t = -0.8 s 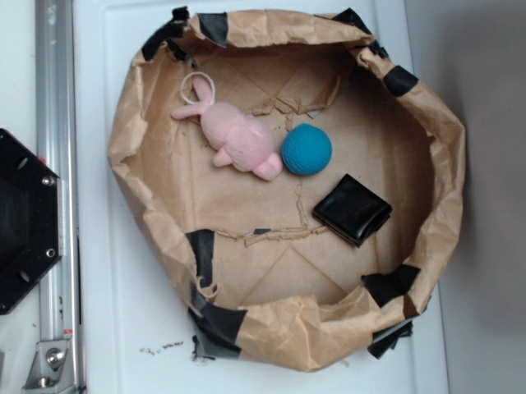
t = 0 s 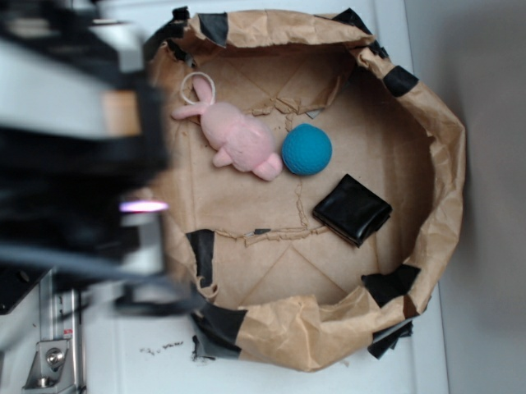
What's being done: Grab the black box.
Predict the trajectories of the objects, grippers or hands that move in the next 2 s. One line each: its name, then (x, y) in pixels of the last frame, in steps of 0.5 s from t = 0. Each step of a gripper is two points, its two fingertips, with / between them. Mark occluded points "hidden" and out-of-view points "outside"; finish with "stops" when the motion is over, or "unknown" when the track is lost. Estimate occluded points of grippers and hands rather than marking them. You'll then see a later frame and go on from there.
robot gripper: (160, 123)/(152, 172) (321, 162)/(284, 170) (368, 195)/(318, 175) (372, 245)/(325, 226) (349, 312)/(304, 300)

